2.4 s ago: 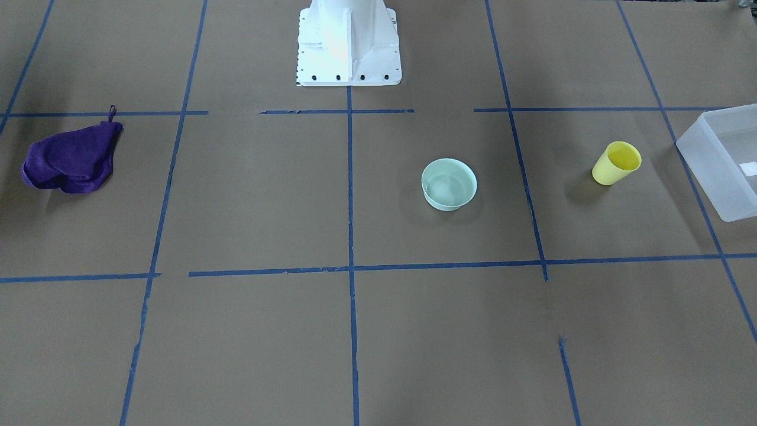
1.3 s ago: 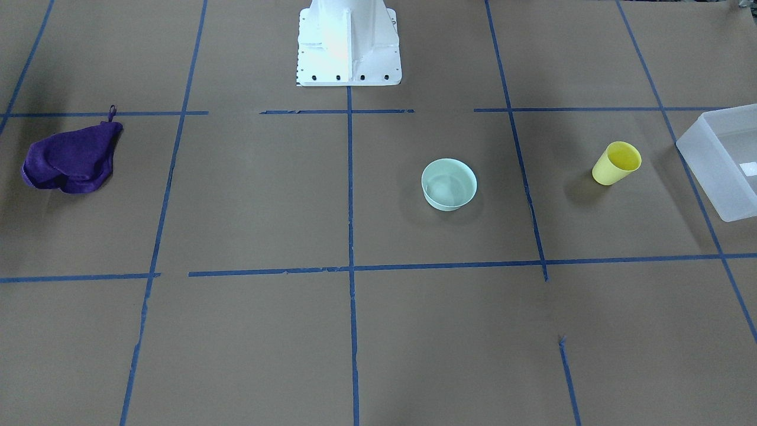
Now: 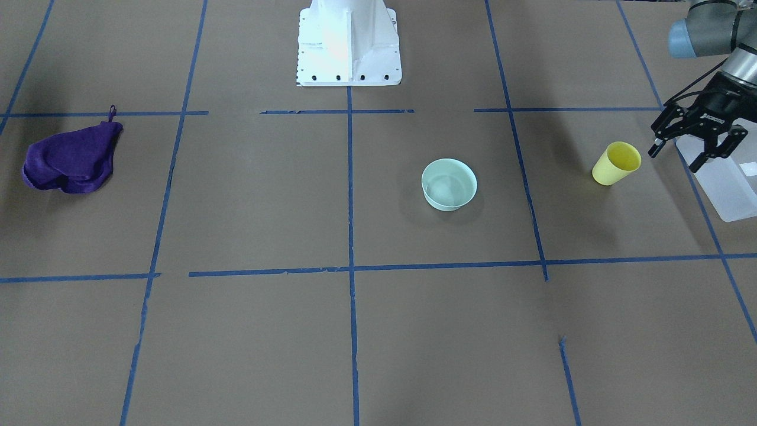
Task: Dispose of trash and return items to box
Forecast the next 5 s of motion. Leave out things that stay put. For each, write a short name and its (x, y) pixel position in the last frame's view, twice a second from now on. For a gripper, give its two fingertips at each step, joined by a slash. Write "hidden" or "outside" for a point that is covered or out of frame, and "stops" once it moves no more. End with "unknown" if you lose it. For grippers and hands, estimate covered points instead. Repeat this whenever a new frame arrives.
yellow cup: (616, 163) (616, 163) (636, 154) (657, 144) (673, 136) hidden hidden hidden (727, 144) (726, 149) (724, 151)
robot's left gripper: (690, 170)/(651, 156) (656, 166)/(629, 159) (641, 164)/(633, 162) (642, 153)/(641, 152) (720, 137)/(719, 137) outside outside outside (748, 148)/(744, 146) (753, 154)/(732, 144) outside/(734, 149)

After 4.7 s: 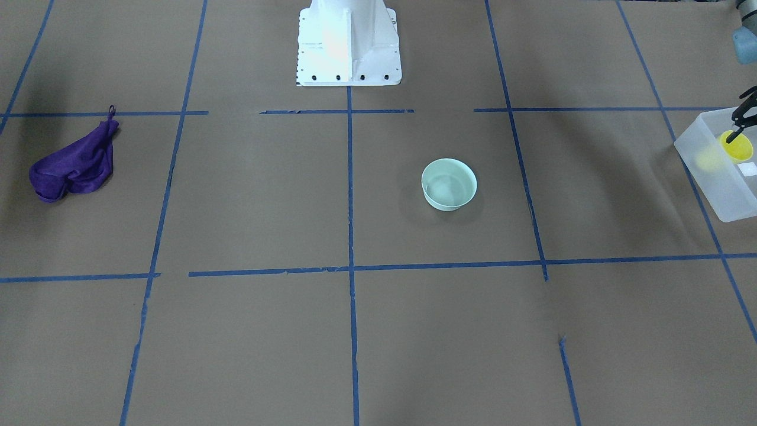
robot's left gripper: outside/(729, 144) outside/(739, 151) outside/(743, 155) outside/(744, 158) outside/(744, 158) outside/(746, 160) outside/(745, 158) (753, 190)/(696, 169) (666, 204)/(613, 187) (578, 187)/(532, 177) (508, 179)/(474, 177)
robot's right gripper: outside (1, 176)/outside (59, 168)/(13, 178) (92, 170)/(52, 175) (84, 171)/(68, 173) (45, 161)/(41, 162) outside outside outside outside outside

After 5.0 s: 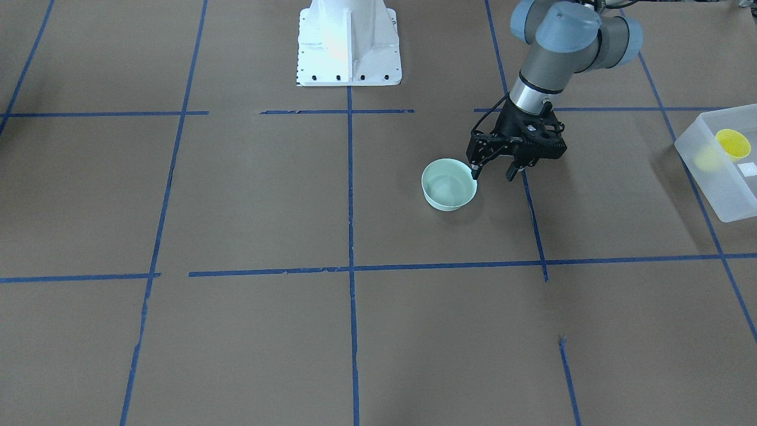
pale green bowl: (450, 185) (453, 181) (456, 178) (503, 174) (643, 168) (752, 155) hidden hidden (753, 164) stops
robot's left gripper: (509, 179)/(475, 177) (491, 186)/(463, 185) (465, 180)/(463, 180) (517, 181)/(516, 180) (684, 174)/(683, 174) outside outside outside outside outside outside

